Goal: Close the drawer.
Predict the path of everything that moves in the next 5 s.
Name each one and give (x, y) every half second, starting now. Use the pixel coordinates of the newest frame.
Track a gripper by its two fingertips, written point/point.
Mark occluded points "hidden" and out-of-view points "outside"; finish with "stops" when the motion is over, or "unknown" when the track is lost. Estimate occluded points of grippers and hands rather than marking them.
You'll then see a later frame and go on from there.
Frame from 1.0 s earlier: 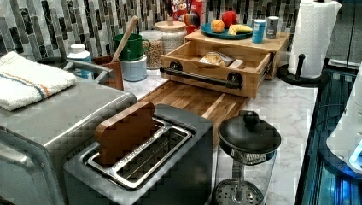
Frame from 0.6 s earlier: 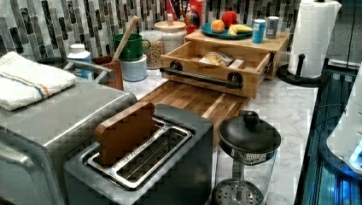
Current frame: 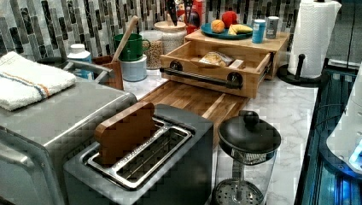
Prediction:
wooden drawer with black handle: (216, 68) (216, 68) (216, 68) (216, 68) (216, 68) (216, 68) (216, 68) (218, 67) (222, 63) (228, 58) (234, 53)
black robot gripper: (175, 25)/(187, 25) (169, 36)/(195, 31) (168, 54)/(183, 49) (170, 72)/(175, 68) (171, 79)/(173, 76) (178, 84)/(180, 81) (191, 88)/(193, 86) (200, 89)/(202, 87) (206, 82)/(208, 79) (214, 73)/(216, 71) (222, 66)/(224, 65)

